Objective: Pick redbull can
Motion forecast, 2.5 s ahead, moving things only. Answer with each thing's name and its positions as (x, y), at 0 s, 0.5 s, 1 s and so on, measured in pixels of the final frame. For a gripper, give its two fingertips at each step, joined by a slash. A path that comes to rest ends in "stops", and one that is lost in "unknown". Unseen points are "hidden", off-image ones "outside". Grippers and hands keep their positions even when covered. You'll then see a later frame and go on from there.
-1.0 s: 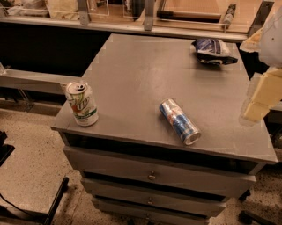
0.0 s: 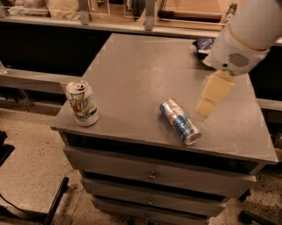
blue and silver Red Bull can: (180, 121) (180, 121) (180, 121) (179, 121) (178, 119) (179, 107)
robot gripper: (200, 119)/(199, 109) (171, 119)/(180, 106) (152, 126)/(175, 104) (155, 127)/(177, 106) (159, 120)/(168, 106) (162, 107)/(170, 94)

